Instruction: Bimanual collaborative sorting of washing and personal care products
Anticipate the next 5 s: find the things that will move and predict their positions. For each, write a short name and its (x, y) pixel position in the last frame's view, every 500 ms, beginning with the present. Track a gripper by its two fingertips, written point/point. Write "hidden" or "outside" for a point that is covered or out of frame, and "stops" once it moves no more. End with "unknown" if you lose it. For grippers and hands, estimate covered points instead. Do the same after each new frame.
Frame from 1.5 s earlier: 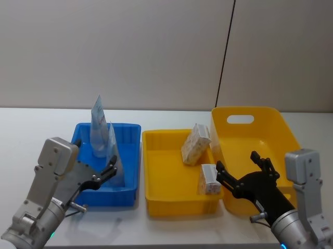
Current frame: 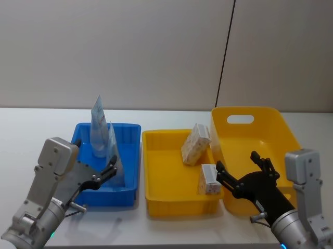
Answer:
light blue and white cream tube: (115, 158) (115, 158) (115, 158) (115, 158) (115, 158) (115, 158) (115, 158) (113, 157) (111, 155) (109, 154) (112, 138)
robot's left gripper: (81, 141)/(114, 158) (79, 141)/(113, 158) (71, 147)/(104, 163) (83, 153)/(113, 169) (91, 155)/(120, 169) (99, 153)/(127, 164) (101, 148)/(129, 157) (99, 146)/(127, 153) (105, 147)/(121, 150) (108, 148)/(117, 149) (111, 134)/(119, 136)

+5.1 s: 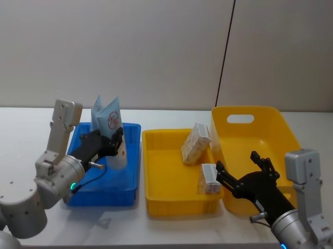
light blue and white cream tube: (113, 135) (130, 135) (146, 135) (163, 135) (164, 136) stops
robot's left gripper: (112, 128)/(120, 131) (130, 119)/(137, 122) (155, 124)/(162, 128) (165, 127)/(172, 131) (168, 128)/(175, 132) (169, 128)/(176, 132) (169, 129)/(176, 133) (169, 129)/(176, 133) (169, 129)/(176, 133) (169, 129)/(176, 133) (167, 127)/(180, 134)
robot's right gripper: (218, 162)/(252, 152) (218, 162)/(252, 152) (218, 162)/(252, 152) (212, 162)/(244, 150) (189, 169)/(218, 153) (177, 177)/(205, 157) (164, 171)/(193, 150) (155, 165)/(183, 146) (151, 162)/(178, 145) (154, 159)/(172, 147) (154, 158)/(172, 147)

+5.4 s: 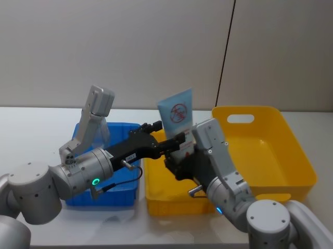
light blue and white cream tube: (179, 130) (217, 117) (264, 108) (276, 117) (284, 125) (279, 130) (244, 148) (244, 156) (243, 159) stops
robot's left gripper: (163, 125)/(184, 136) (161, 124)/(185, 137) (162, 124)/(185, 137) (161, 124)/(185, 137) (162, 124)/(185, 137) (162, 124)/(185, 137) (162, 124)/(185, 137) (161, 124)/(185, 137) (162, 124)/(185, 137) (160, 125)/(183, 139) (137, 133)/(163, 148)
robot's right gripper: (165, 152)/(183, 142) (200, 136)/(220, 128) (244, 126)/(266, 122) (270, 136)/(292, 134) (267, 145)/(288, 142) (265, 147)/(288, 144) (260, 149)/(293, 145) (259, 148)/(292, 144) (248, 140)/(281, 135) (239, 138)/(271, 131) (229, 147)/(262, 139)

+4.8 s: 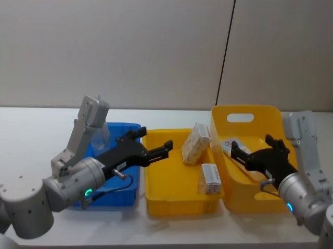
robot's left gripper: (147, 130)/(172, 144) (122, 137)/(150, 152) (98, 140)/(129, 157) (81, 141)/(115, 158) stops
robot's right gripper: (234, 143)/(266, 135) (223, 155)/(256, 146) (218, 162)/(251, 152) (218, 162)/(252, 152) (219, 168)/(252, 158) (221, 192)/(253, 180) (215, 207)/(245, 192) (207, 209)/(237, 195) (202, 203)/(233, 191) (198, 198)/(229, 189) (195, 192)/(226, 185)

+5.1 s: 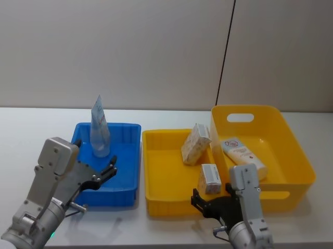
small patterned tissue pack: (209, 179) (209, 179) (208, 179) (204, 179) (202, 179) (203, 169) (205, 143) (233, 111) (266, 103) (281, 117) (279, 134)
robot's right gripper: (195, 190)/(226, 184) (193, 185)/(224, 179) (190, 185)/(221, 180) (190, 184)/(213, 179) (195, 183)/(206, 181) (195, 177)/(206, 175) (200, 146)/(210, 144) (230, 105)/(241, 106) (265, 98)/(276, 99) (278, 113)/(289, 114) (275, 132)/(285, 133)

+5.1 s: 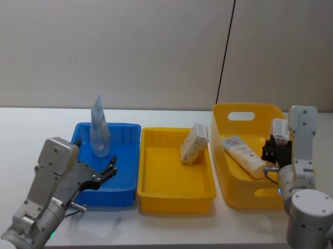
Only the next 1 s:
small patterned tissue pack: (278, 138) (276, 157) (274, 176)
robot's right gripper: (274, 135)/(284, 135) (265, 142)/(289, 142) (259, 141)/(294, 140)

